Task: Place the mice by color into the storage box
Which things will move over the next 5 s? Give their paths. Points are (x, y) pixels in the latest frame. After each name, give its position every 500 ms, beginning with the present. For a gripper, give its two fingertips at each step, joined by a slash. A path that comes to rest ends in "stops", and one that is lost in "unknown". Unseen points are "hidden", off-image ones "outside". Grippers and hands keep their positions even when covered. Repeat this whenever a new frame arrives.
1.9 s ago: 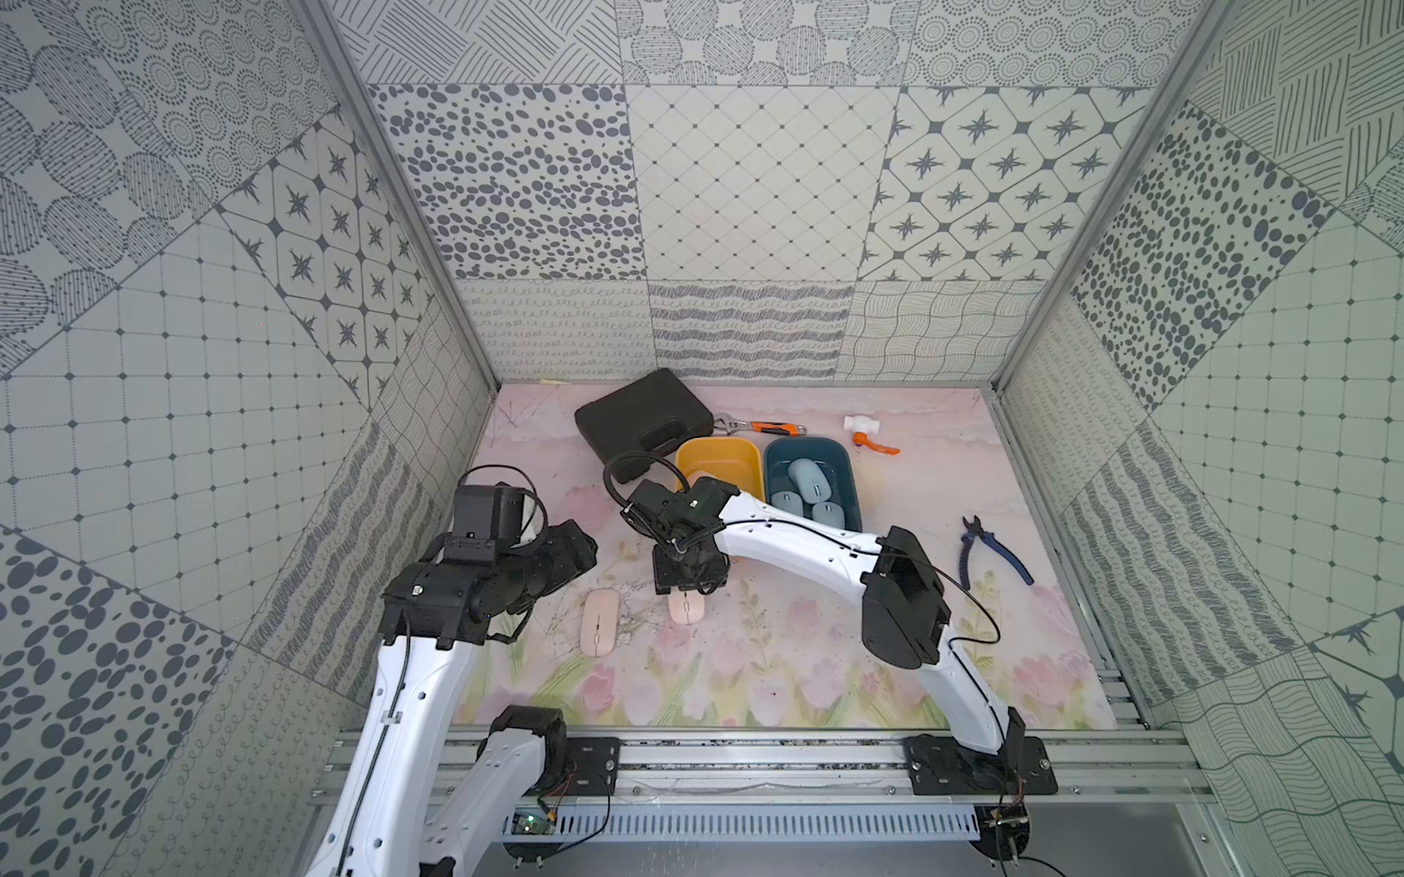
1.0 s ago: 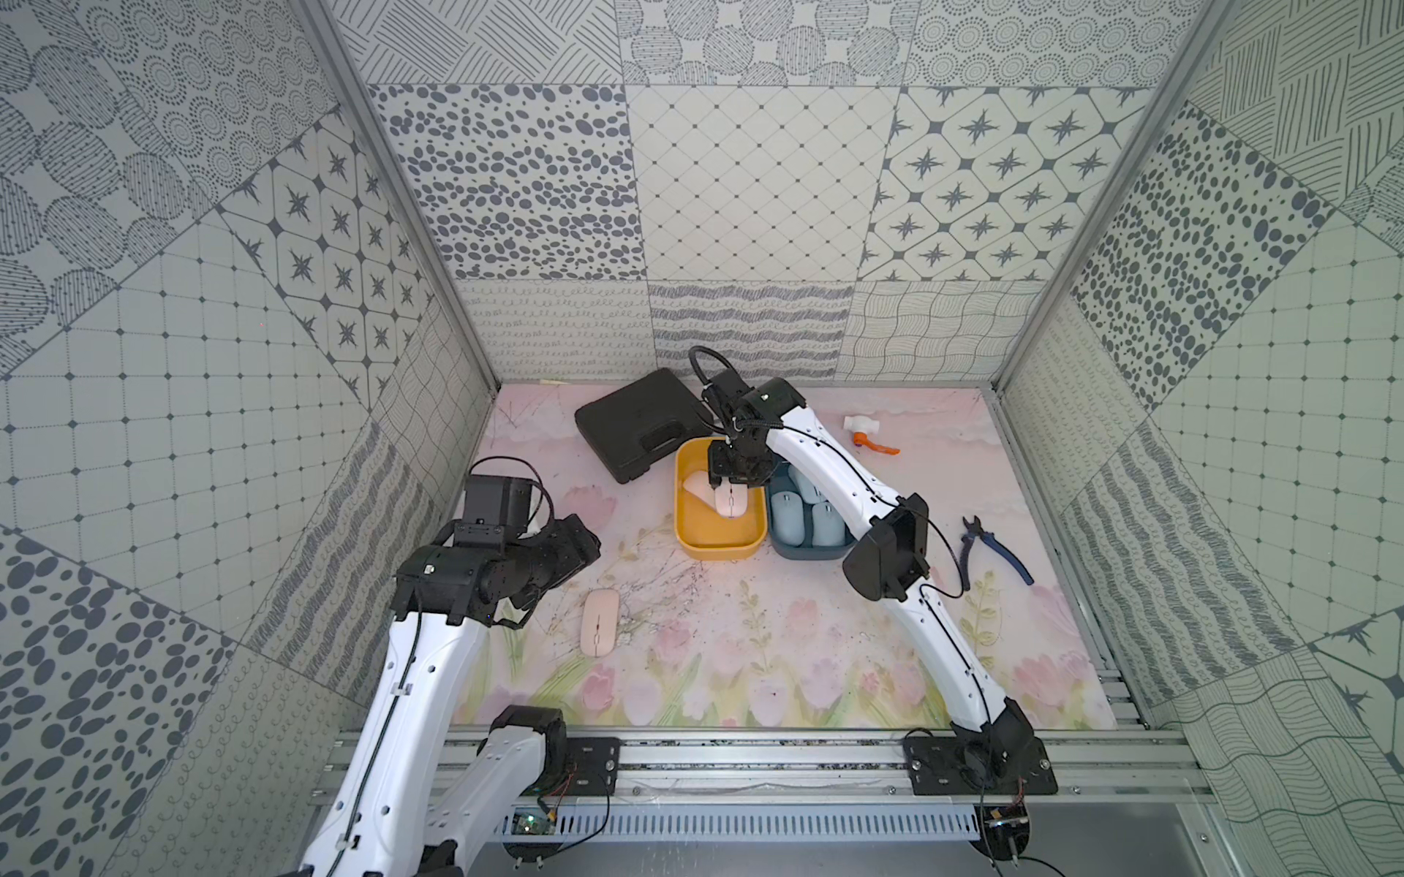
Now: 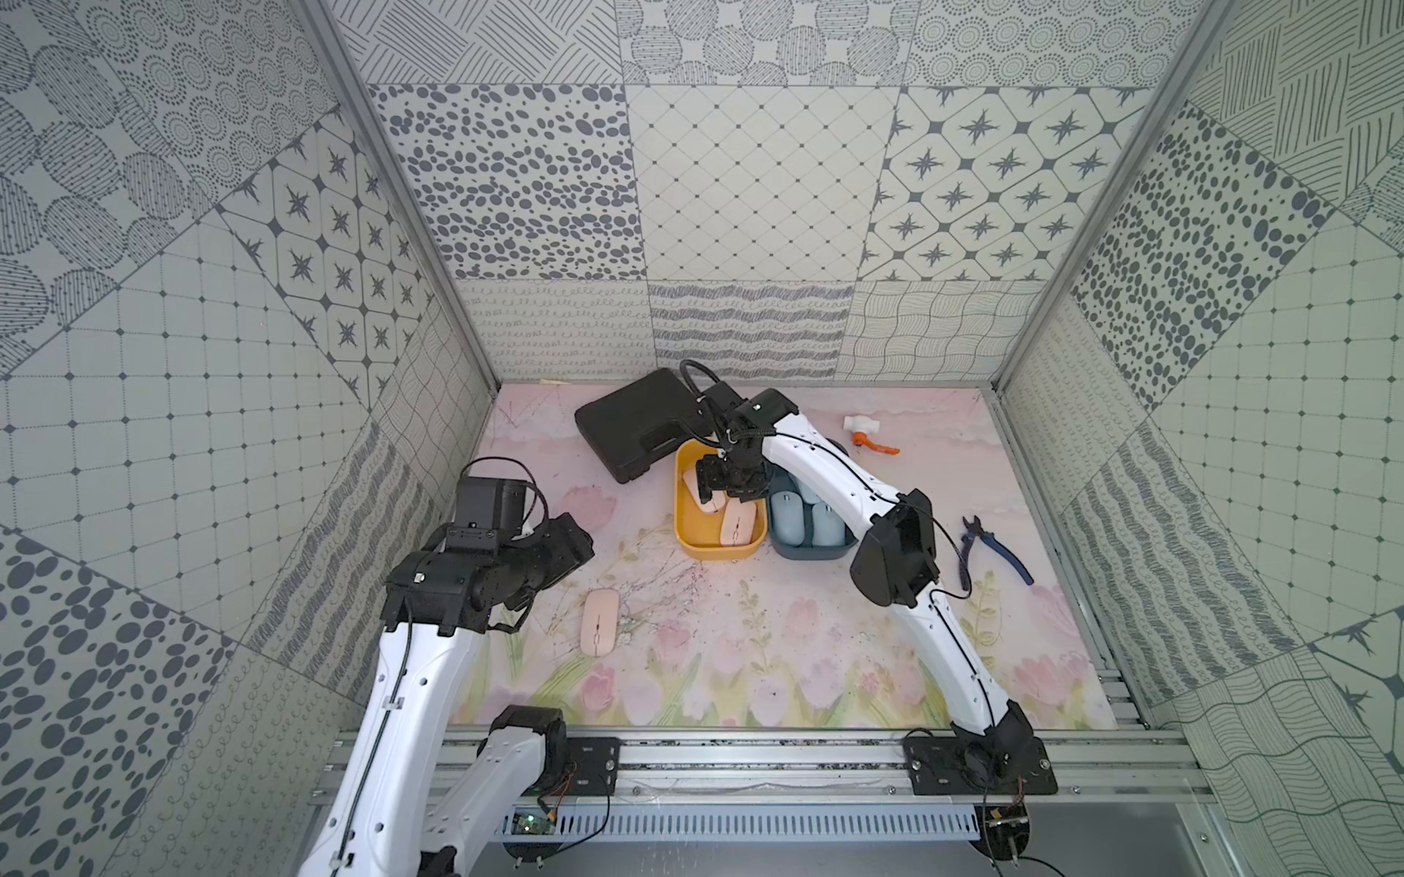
robot's left gripper: (545, 572)/(589, 540) (487, 583)/(535, 538) (461, 629)/(509, 576) (465, 638)/(512, 585) stops
robot's right gripper: (700, 501)/(737, 501) (605, 602)/(652, 591) (576, 609)/(624, 605) (577, 617)/(626, 613) (571, 629)/(620, 626) (571, 637)/(618, 634) (574, 638)/(615, 635) (573, 637)/(618, 633) (573, 627)/(621, 622) (575, 628)/(623, 621) (586, 628)/(633, 617)

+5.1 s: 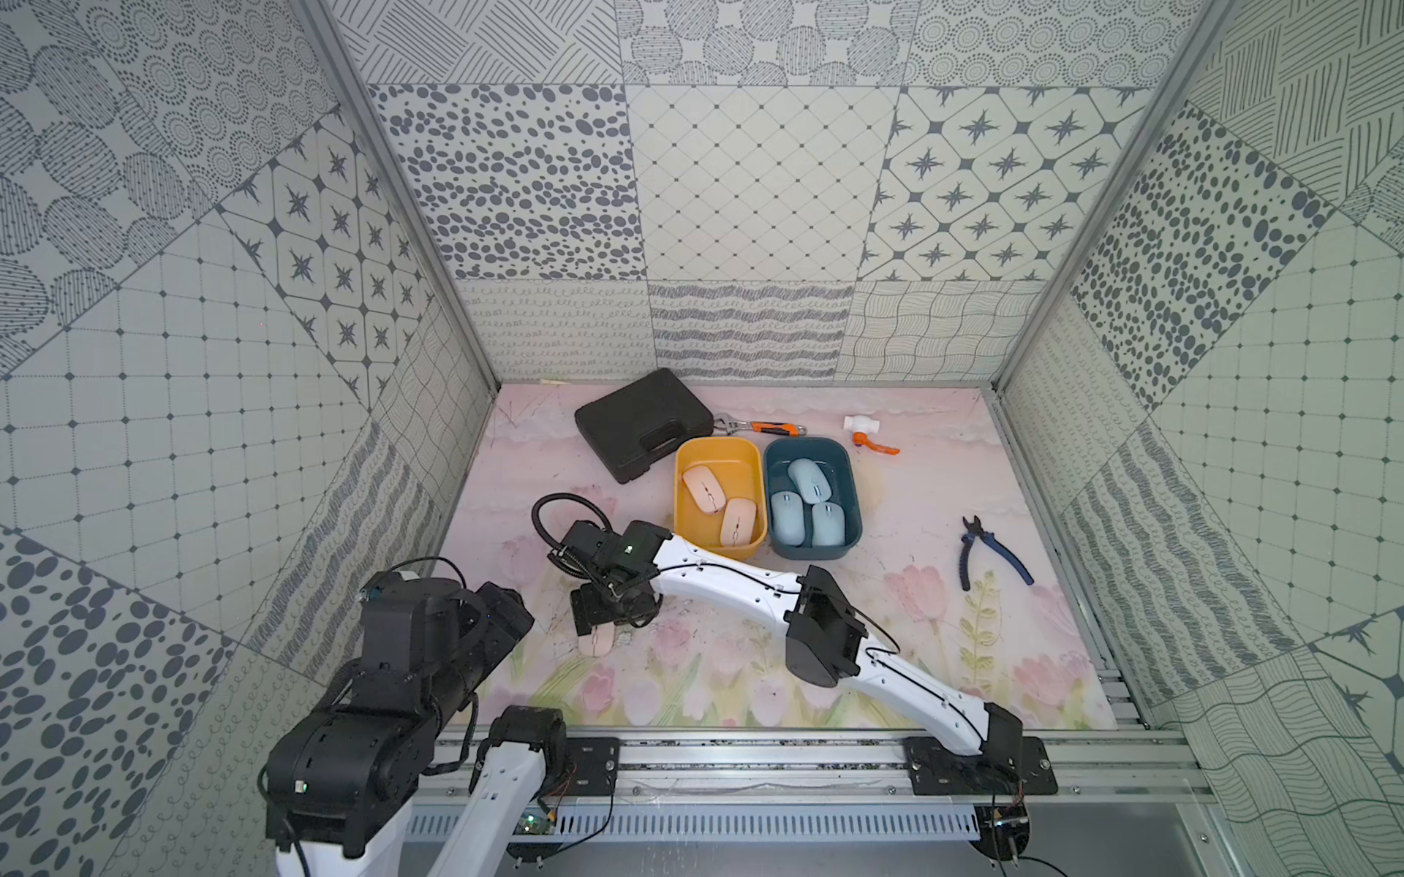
robot's left gripper: (468, 647)/(517, 594) (472, 649)/(520, 596) (472, 648)/(521, 595) (498, 642)/(546, 597) (524, 634)/(577, 600) (568, 622)/(621, 607) (575, 646)/(625, 627) (586, 630)/(633, 611) (582, 617)/(629, 596) (583, 619)/(628, 599) (584, 628)/(627, 608)
robot's right gripper: (586, 627)/(632, 616) (586, 627)/(632, 616) (579, 625)/(630, 616) (608, 606)/(658, 594) (682, 524)/(734, 527) (709, 514)/(758, 521) (713, 523)/(760, 532) (715, 532)/(761, 541) stops

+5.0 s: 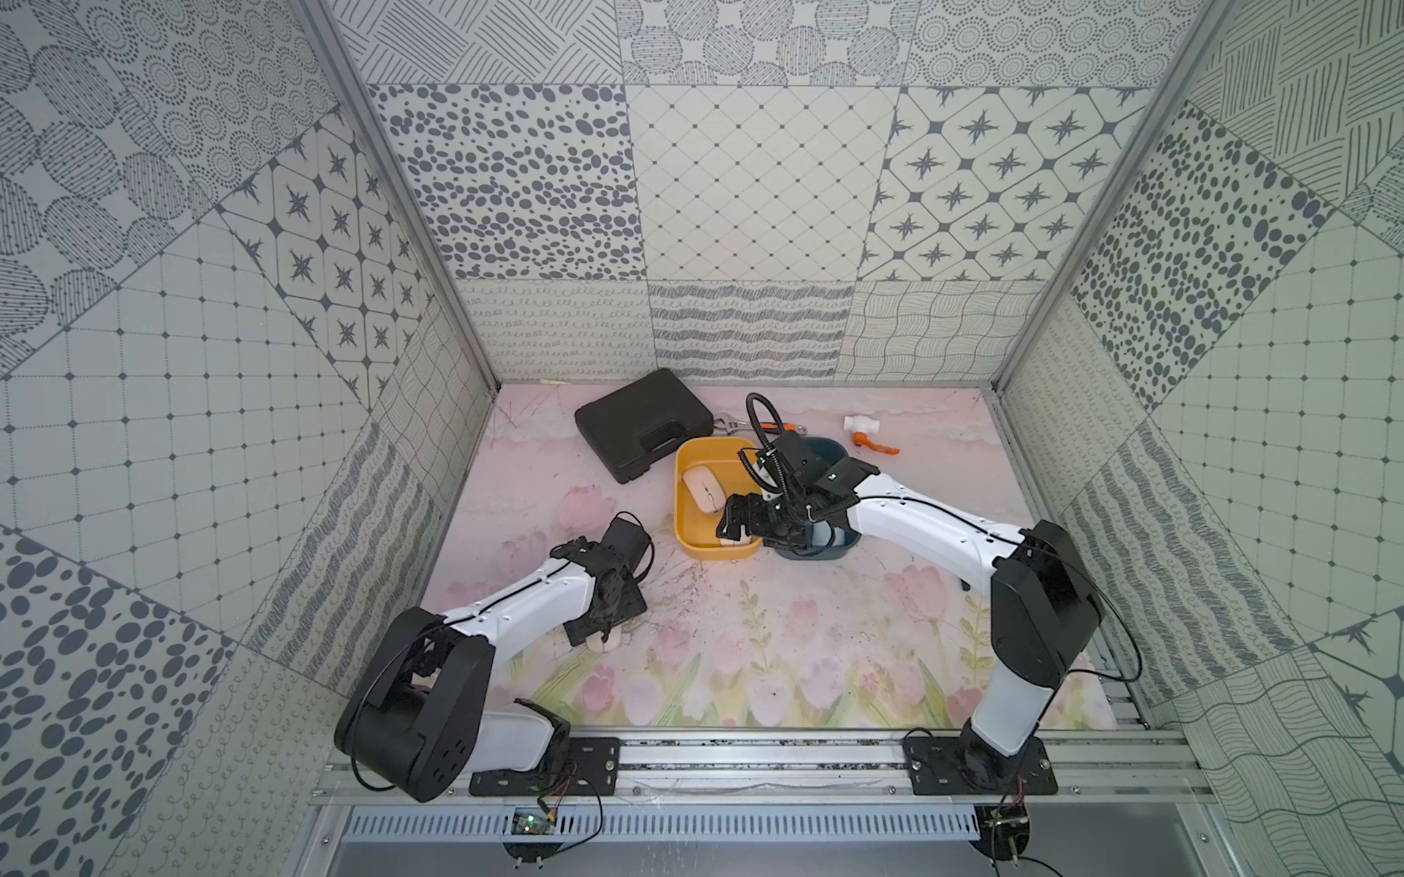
pink computer mouse: (603, 620) (608, 620) (611, 613) (628, 569) (676, 504) (712, 487) (721, 486) (729, 482) stops
robot's left gripper: (584, 629)/(627, 608) (590, 623)/(625, 605) (591, 616)/(624, 598) (608, 567)/(642, 550) (662, 499)/(694, 486) (704, 489)/(734, 480) (706, 490)/(743, 481) (696, 464)/(739, 453) (616, 509)/(671, 499) (572, 527)/(625, 516) (566, 534)/(617, 530)
robot's right gripper: (718, 533)/(764, 543) (718, 536)/(763, 546) (718, 534)/(763, 545) (759, 513)/(802, 530) (801, 493)/(844, 513) (819, 500)/(862, 522) (822, 499)/(865, 520) (830, 492)/(876, 511) (879, 474)/(935, 473) (892, 500)/(948, 499) (902, 498)/(953, 502)

